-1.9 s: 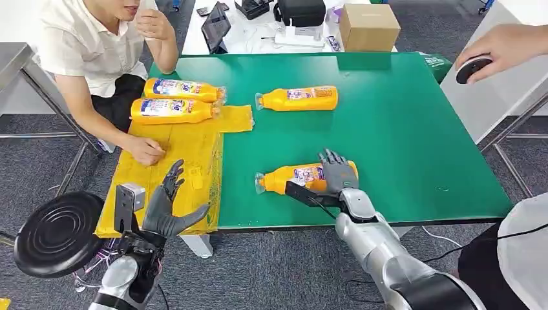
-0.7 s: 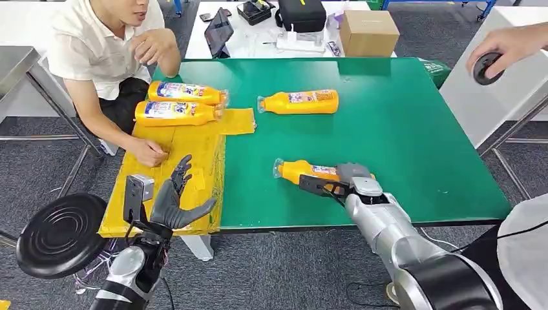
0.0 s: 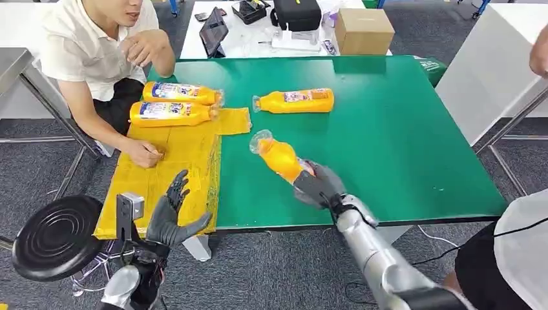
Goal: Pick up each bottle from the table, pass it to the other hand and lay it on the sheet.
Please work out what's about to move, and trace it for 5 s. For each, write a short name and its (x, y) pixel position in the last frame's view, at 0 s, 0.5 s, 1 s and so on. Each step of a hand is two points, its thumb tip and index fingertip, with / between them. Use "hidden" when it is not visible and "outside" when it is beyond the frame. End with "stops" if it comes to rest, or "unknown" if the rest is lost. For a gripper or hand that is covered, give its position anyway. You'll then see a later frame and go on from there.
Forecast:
orange bottle: (288, 165) (255, 176) (216, 190) (205, 188) (209, 190) (216, 188) (213, 188) (205, 188) (200, 186) (196, 182) (196, 178)
left robot hand: (211, 214)/(187, 170) (209, 217)/(190, 173) (210, 215)/(191, 181) (213, 212)/(193, 177) (215, 220)/(198, 184) (219, 226)/(203, 188) (222, 228)/(205, 188) (223, 223)/(207, 182) (218, 214)/(211, 174) (214, 210)/(211, 168) (214, 207)/(211, 167)
right robot hand: (295, 194)/(305, 161) (264, 204)/(272, 169) (231, 217)/(233, 179) (220, 216)/(220, 176) (222, 217)/(223, 179) (227, 217)/(231, 178) (223, 217)/(227, 178) (214, 217)/(219, 177) (210, 215)/(216, 175) (206, 212)/(214, 173) (206, 212)/(213, 172)
seated person's left hand (as seen in image): (162, 153)/(160, 158) (161, 153)/(160, 157) (162, 152)/(160, 157) (162, 152)/(160, 157) (163, 152)/(161, 157) (163, 152)/(161, 156) (163, 152)/(161, 156) (163, 152)/(161, 157) (162, 153)/(160, 157) (160, 151)/(158, 157) (136, 143)/(130, 150)

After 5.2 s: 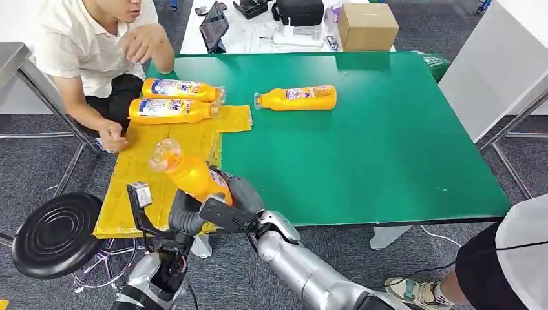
orange bottle: (196, 177) (200, 176) (178, 151) (186, 143) (193, 142) (196, 164) (202, 172) (208, 180) stops
round black and white device: hidden hidden hidden hidden (499, 127) (484, 134) hidden hidden hidden hidden hidden
left robot hand: (214, 206)/(211, 166) (218, 194)/(187, 167) (199, 170)/(165, 144) (195, 163)/(182, 129) (194, 162)/(197, 123) (203, 180)/(205, 148) (207, 183)/(210, 151) (211, 186)/(216, 153) (225, 179)/(215, 134) (210, 153)/(180, 118) (181, 161)/(144, 128)
right robot hand: (205, 212)/(213, 171) (201, 221)/(218, 171) (202, 227)/(210, 183) (202, 225)/(209, 182) (199, 226)/(205, 184) (190, 237)/(194, 199) (187, 239)/(191, 198) (185, 240)/(188, 198) (185, 241)/(188, 197) (186, 249)/(182, 206) (207, 239)/(226, 183)
seated person's left hand (as seen in image): (126, 140)/(119, 147) (110, 128)/(109, 140) (114, 111)/(116, 130) (114, 112)/(116, 130) (115, 112)/(116, 130) (115, 112)/(117, 130) (115, 112)/(117, 130) (116, 112)/(117, 130) (116, 112)/(117, 130) (122, 78)/(121, 88) (212, 96)/(209, 112)
seated person's right hand (as seen in image): (128, 38)/(125, 52) (121, 39)/(118, 50) (146, 7)/(149, 2) (141, 9)/(146, 1) (138, 10)/(144, 0) (138, 10)/(144, 0) (139, 11)/(145, 0) (140, 11)/(146, 0) (140, 11)/(146, 0) (146, 11)/(154, 0) (160, 15)/(168, 1)
standing person's hand: outside outside outside outside (493, 117)/(468, 131) (483, 121)/(461, 135) (514, 108)/(501, 127) (545, 96)/(541, 120) outside outside outside

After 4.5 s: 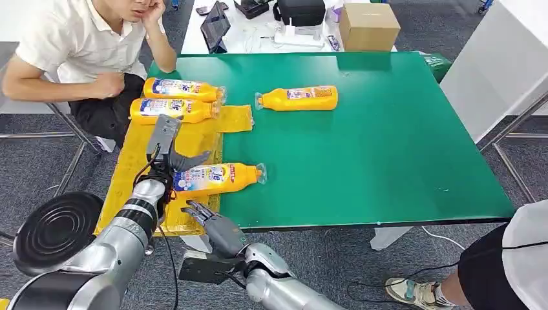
orange bottle: (212, 179) (212, 179) (211, 179) (203, 176) (184, 152) (169, 133) stops
orange bottle: (298, 98) (306, 106) (313, 124) (317, 176) (311, 178) (306, 180) stops
round black and white device: hidden hidden hidden hidden hidden hidden hidden hidden (532, 31) (515, 42) (491, 59)
left robot hand: (210, 153)/(180, 118) (181, 161)/(144, 128) (158, 169)/(115, 138) (155, 181)/(113, 150) (159, 197)/(120, 162) (165, 210)/(128, 171) (176, 210)/(140, 171) (187, 210)/(153, 171) (196, 211)/(164, 170) (203, 210)/(173, 168) (208, 208)/(181, 167)
right robot hand: (186, 249)/(182, 206) (207, 239)/(226, 183) (227, 229)/(266, 164) (248, 221)/(291, 165) (289, 220)/(319, 169) (321, 216)/(341, 170) (319, 206)/(341, 166) (316, 196)/(341, 161) (313, 188)/(339, 157) (309, 184)/(334, 155) (310, 185)/(331, 154)
seated person's left hand (as seen in image): (122, 78)/(121, 88) (212, 96)/(209, 112) (283, 124)/(278, 142) (274, 169)/(266, 185) (239, 147)/(233, 164) (202, 134)/(198, 151) (161, 163)/(151, 176) (119, 191)/(104, 201) (89, 205)/(76, 214) (82, 201)/(77, 213) (82, 203)/(76, 213)
seated person's right hand (as seen in image): (146, 11)/(154, 0) (160, 15)/(168, 1) (172, 19)/(181, 2) (176, 19)/(184, 2) (170, 18)/(178, 1) (161, 17)/(170, 1) (146, 18)/(152, 0) (131, 18)/(133, 0) (121, 25)/(124, 4) (119, 34)/(124, 9) (118, 32)/(123, 5)
standing person's hand: outside outside outside outside outside outside outside outside (528, 43)/(506, 28) (508, 55)/(488, 41) (484, 73)/(468, 59)

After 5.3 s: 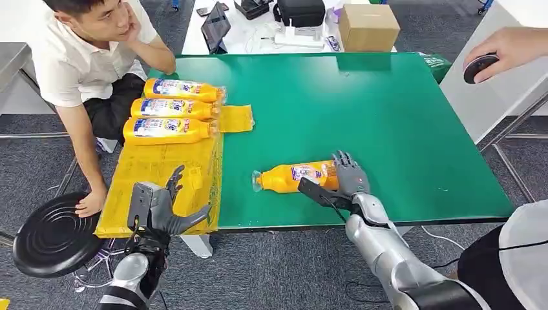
orange bottle: (305, 177) (306, 174) (302, 171) (283, 166) (243, 174) (205, 183) (184, 193) (185, 191) (181, 190) (176, 175) (170, 155)
round black and white device: (481, 68) (474, 78) (504, 56) (545, 67) hidden hidden hidden hidden hidden hidden hidden
left robot hand: (210, 206)/(183, 166) (215, 204)/(190, 164) (216, 204)/(190, 163) (206, 212)/(185, 174) (211, 213)/(190, 177) (215, 213)/(196, 178) (219, 209)/(204, 169) (219, 208)/(204, 168) (213, 209)/(198, 176) (201, 194)/(181, 163) (188, 176)/(161, 145)
right robot hand: (314, 187)/(334, 155) (324, 188)/(334, 158) (325, 189)/(333, 160) (297, 200)/(307, 169) (262, 210)/(272, 174) (230, 220)/(239, 180) (215, 230)/(221, 187) (212, 231)/(219, 187) (209, 233)/(216, 187) (217, 232)/(222, 189) (227, 230)/(232, 190)
standing person's hand: (475, 81)/(463, 67) (469, 90)/(457, 76) (505, 57)/(483, 62) (544, 92)/(524, 79) outside outside outside outside outside outside outside

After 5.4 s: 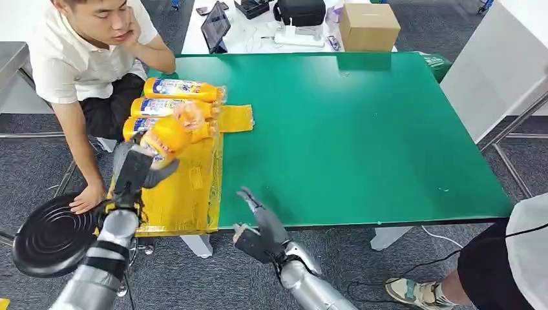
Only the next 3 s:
orange bottle: (166, 140) (184, 143) (193, 164) (196, 173) (198, 172) (199, 170) (200, 168)
round black and white device: hidden (516, 110) (511, 129) (511, 137) (526, 128) hidden hidden
left robot hand: (178, 162)/(146, 131) (178, 163)/(182, 127) (188, 181)/(191, 146) (191, 193)/(195, 155) (193, 193)/(196, 149) (192, 171)/(176, 131) (191, 158)/(164, 120)
right robot hand: (235, 228)/(239, 191) (221, 230)/(221, 188) (215, 235)/(211, 190) (216, 233)/(211, 189) (211, 234)/(210, 191) (206, 235)/(207, 194) (204, 236)/(205, 195)
seated person's left hand (as seen in image): (75, 200)/(70, 210) (75, 200)/(70, 210) (75, 200)/(70, 210) (75, 200)/(70, 210) (77, 199)/(70, 210) (87, 195)/(71, 208) (93, 193)/(71, 207)
seated person's right hand (as seen in image): (122, 33)/(130, 8) (122, 33)/(130, 8) (122, 33)/(130, 8) (124, 32)/(132, 6) (123, 30)/(130, 7) (111, 19)/(116, 3) (104, 12)/(108, 0)
standing person's hand: outside (488, 88)/(468, 100) (485, 109)/(464, 122) (488, 122)/(468, 134) (507, 118)/(485, 130) outside outside

